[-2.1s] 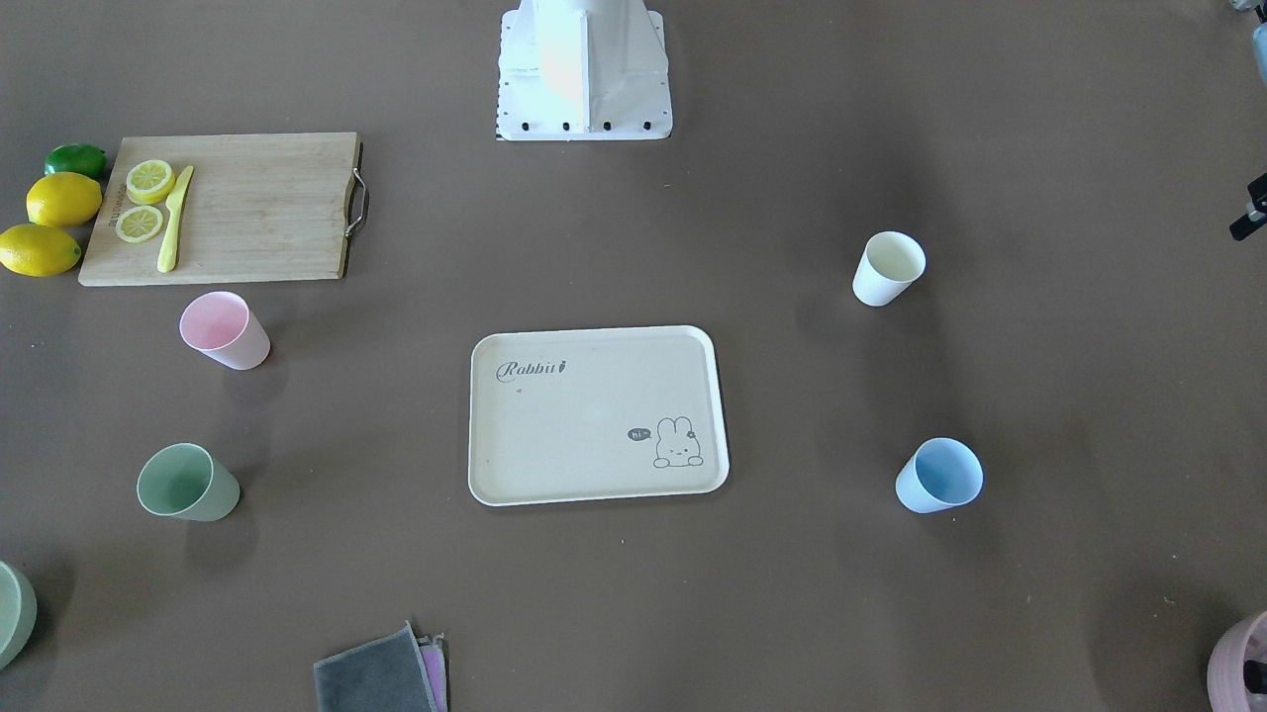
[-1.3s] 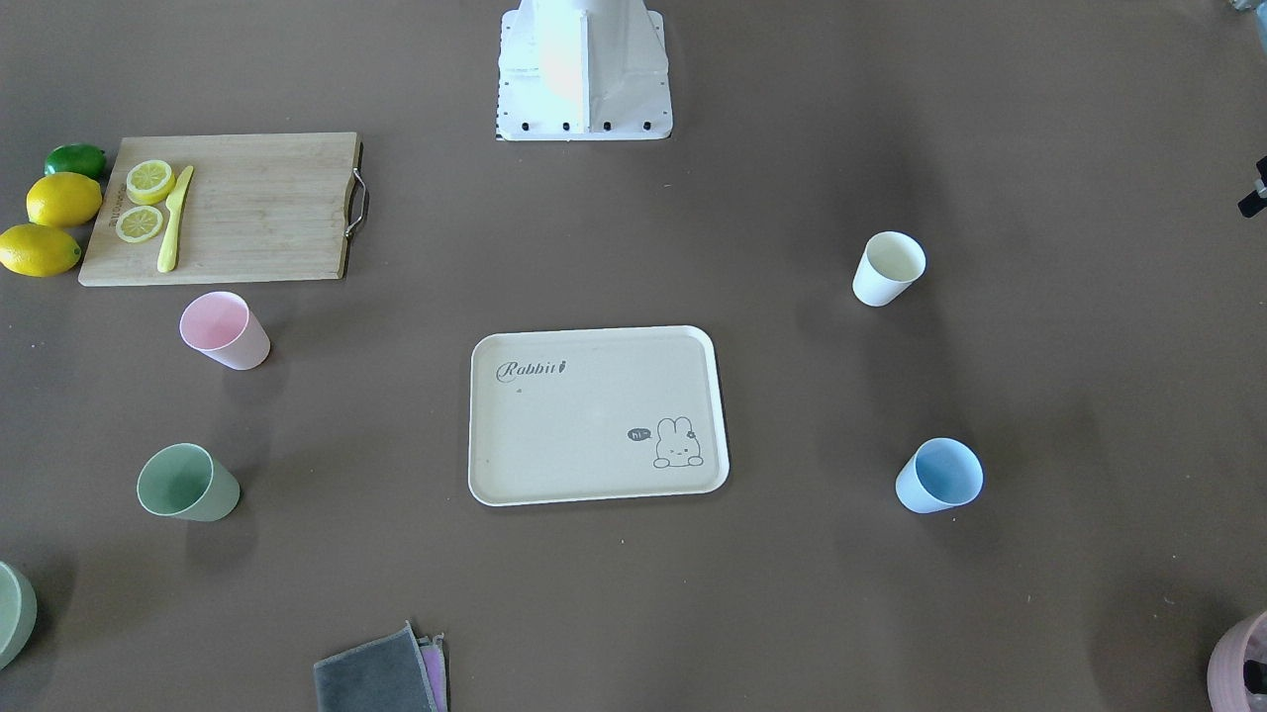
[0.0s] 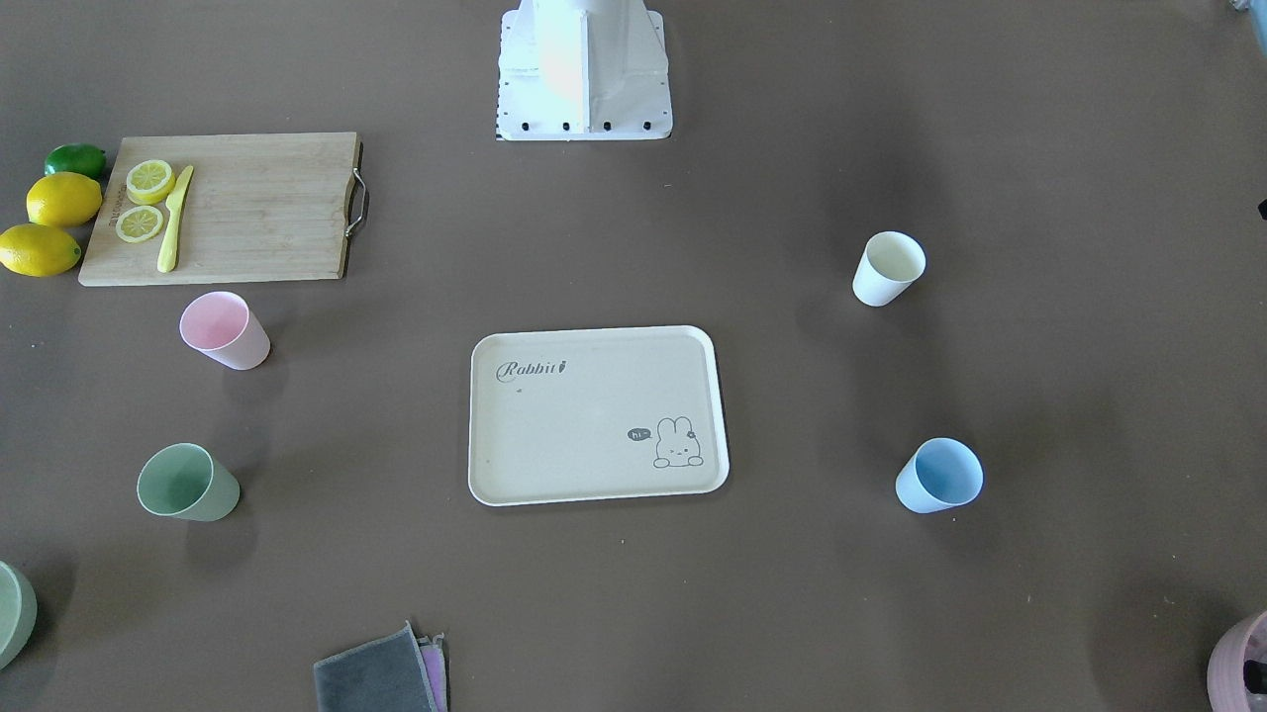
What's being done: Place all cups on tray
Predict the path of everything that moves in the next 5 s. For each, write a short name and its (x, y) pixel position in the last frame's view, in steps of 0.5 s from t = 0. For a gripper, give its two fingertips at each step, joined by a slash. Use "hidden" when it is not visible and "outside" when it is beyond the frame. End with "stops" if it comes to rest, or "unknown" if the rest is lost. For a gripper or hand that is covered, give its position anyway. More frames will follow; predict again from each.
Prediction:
pink cup: (224, 330) (224, 330) (224, 330) (224, 330) (224, 330) (224, 330) (225, 330) (232, 328) (254, 328) (337, 334) (420, 340)
robot's left gripper: outside/(1264, 218) outside outside outside/(1244, 212) (1217, 260)/(1150, 245) (1114, 266)/(1046, 254) (1081, 272)/(1012, 258) (1074, 270)/(1006, 259) (992, 249)/(926, 241) (975, 252)/(910, 247) (957, 260)/(896, 256)
robot's right gripper: outside outside outside outside (20, 286)/outside (133, 307)/(64, 327) (204, 322)/(138, 338) (210, 328)/(168, 338) (220, 333)/(218, 333) (308, 349)/(306, 349) (404, 351)/(402, 352)

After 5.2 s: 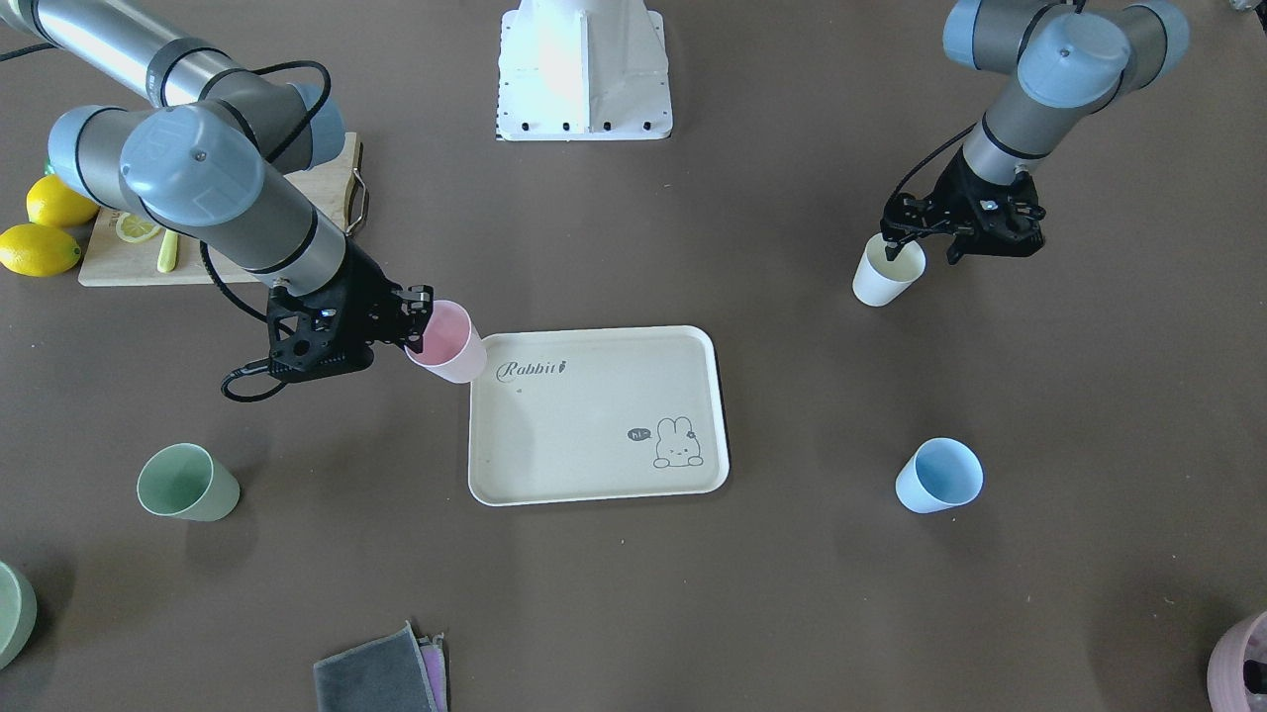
pink cup: (445, 342) (462, 347) (479, 351) (496, 356) stops
cream cup: (889, 269) (831, 287) (773, 305) (714, 323) (687, 355) (669, 379) stops
green cup: (188, 483) (188, 483) (188, 483) (188, 483) (188, 483) (190, 482) (198, 478) (206, 474) (238, 468) (372, 451) (460, 426)
robot's left gripper: (947, 261)/(888, 257) (906, 262)/(900, 262) (831, 275)/(829, 275) (743, 320)/(741, 320) (705, 360)/(704, 360) (702, 371)/(678, 370) (726, 366)/(652, 363) (793, 398)/(715, 396) (977, 451)/(895, 442) (1056, 488)/(975, 479) (1033, 484)/(960, 474)
robot's right gripper: (420, 348)/(417, 348) (457, 340)/(455, 341) (473, 351)/(470, 352) (444, 360)/(391, 369) (259, 401)/(180, 418) (167, 463)/(83, 478) (161, 496)/(79, 506) (172, 488)/(127, 494) (193, 477)/(191, 477) (343, 455)/(340, 456) (452, 422)/(450, 422)

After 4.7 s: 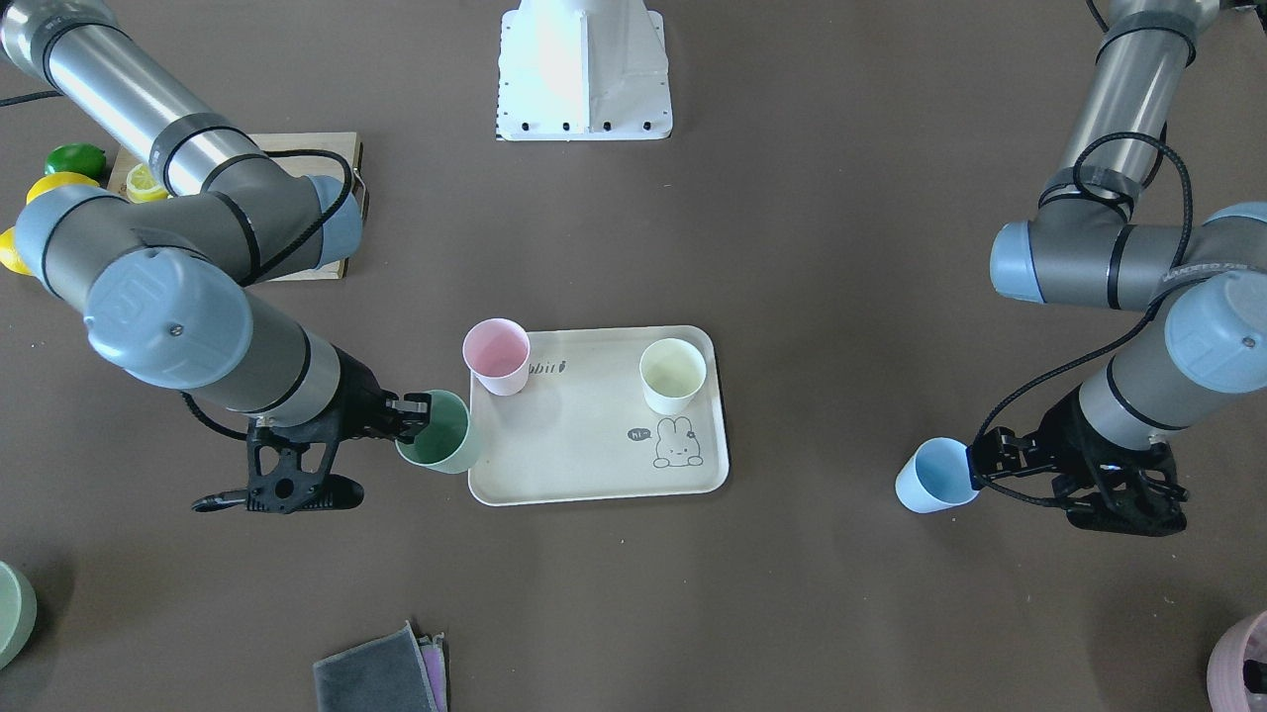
green cup: (437, 431) (481, 422) (512, 420) (514, 434) stops
blue cup: (938, 475) (938, 475) (909, 470) (819, 456) (748, 444) (711, 440) (674, 436) stops
robot's left gripper: (1051, 493)/(975, 483) (1014, 478)/(947, 469) (964, 472)/(950, 471) (860, 460)/(858, 460) (720, 428)/(719, 427) (693, 426)/(688, 425) (760, 443)/(695, 439) (973, 427)/(892, 416) outside/(1193, 357) outside/(1265, 288) outside/(1265, 283)
robot's right gripper: (408, 437)/(406, 437) (474, 418)/(472, 418) (488, 421)/(486, 421) (498, 431)/(472, 432) (448, 461)/(366, 464) (349, 480)/(266, 486) (311, 485)/(227, 491) (99, 502)/(7, 514) outside outside outside

